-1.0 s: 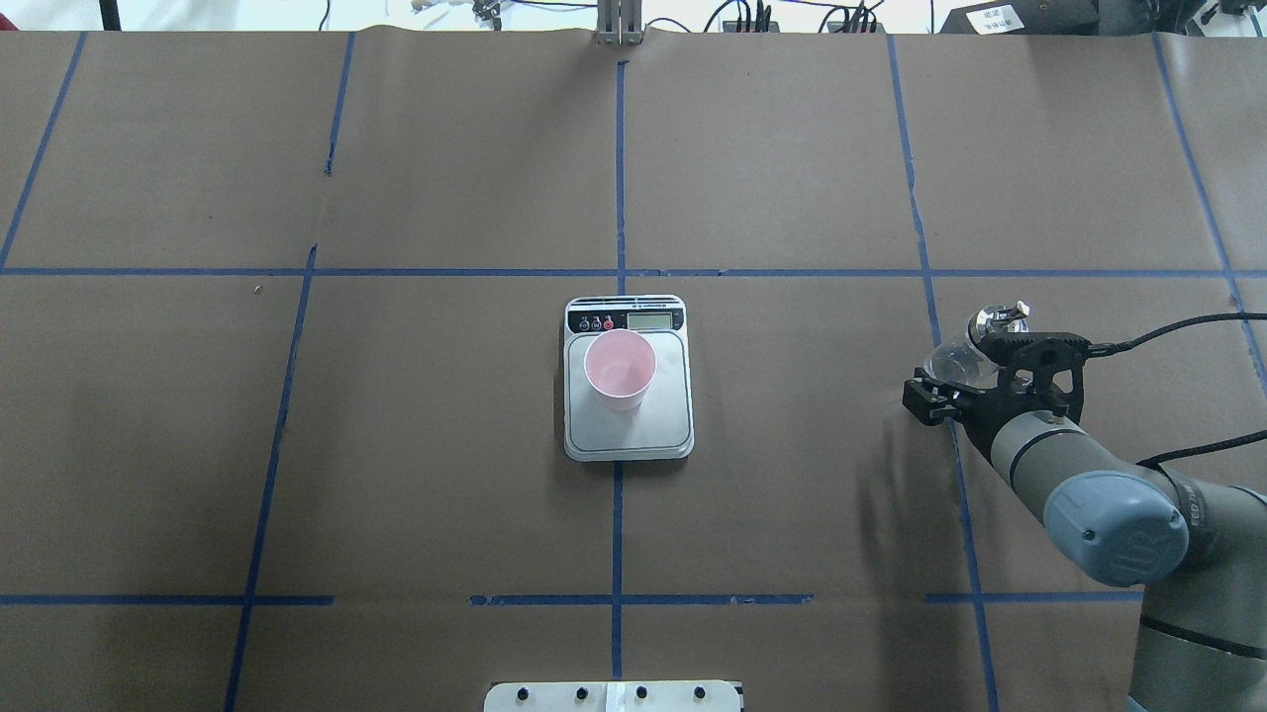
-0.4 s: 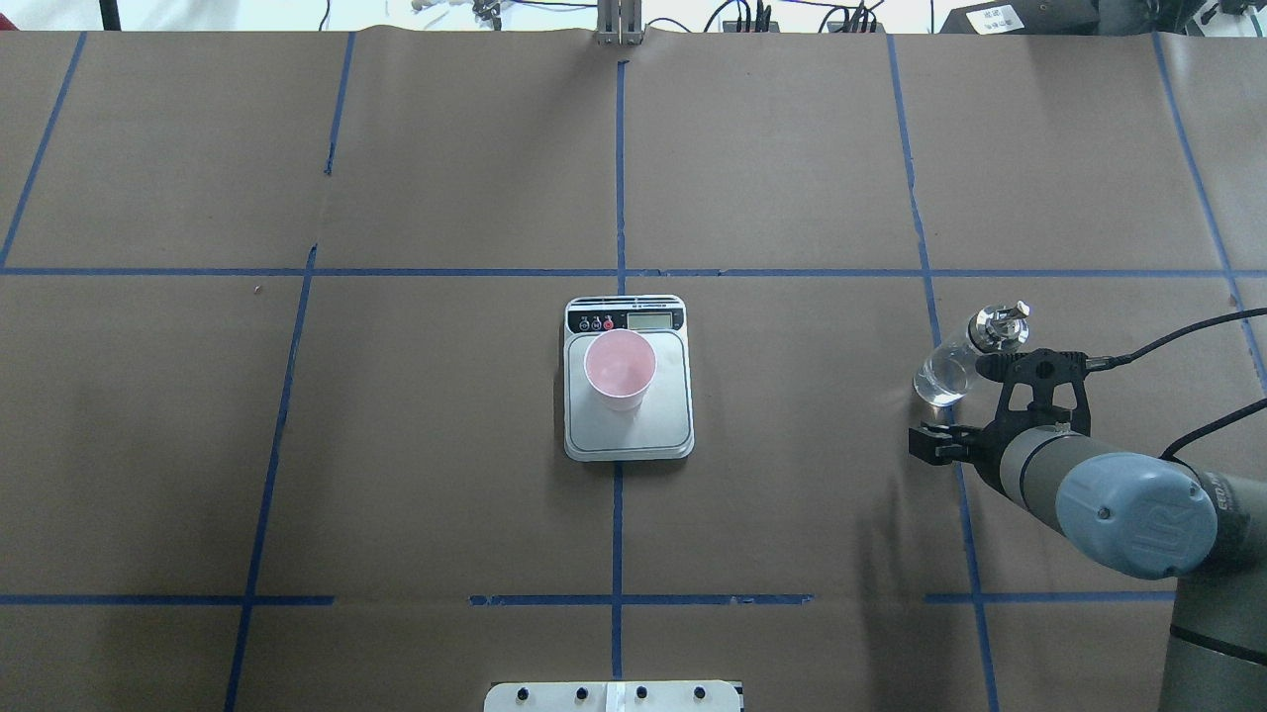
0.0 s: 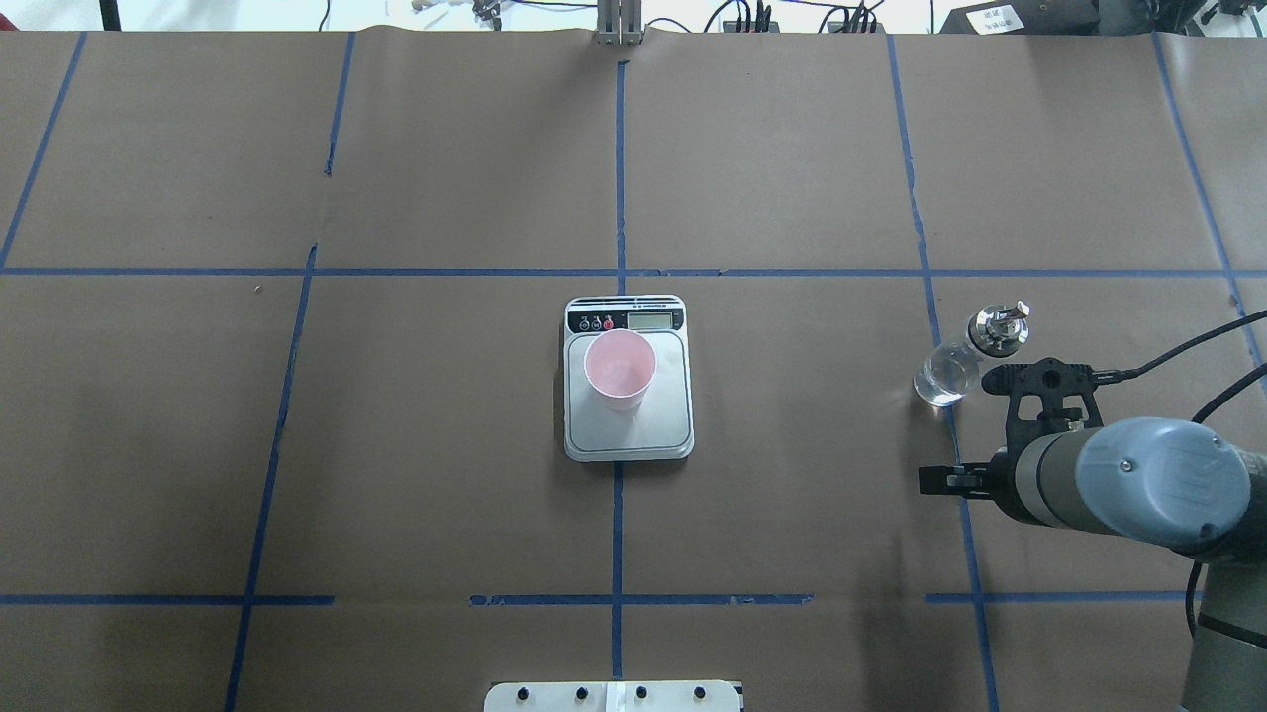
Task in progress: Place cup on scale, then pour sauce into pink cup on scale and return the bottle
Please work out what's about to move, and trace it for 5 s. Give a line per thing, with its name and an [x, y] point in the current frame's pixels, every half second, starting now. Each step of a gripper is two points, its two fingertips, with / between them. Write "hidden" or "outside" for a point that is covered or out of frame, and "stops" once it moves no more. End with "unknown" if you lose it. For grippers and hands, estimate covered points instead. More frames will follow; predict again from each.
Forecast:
robot's right gripper: [939, 479]/[1023, 479] [981, 519]/[1074, 524] [1048, 470]/[1141, 487] [1162, 369]/[1245, 380] outside outside outside outside outside outside outside

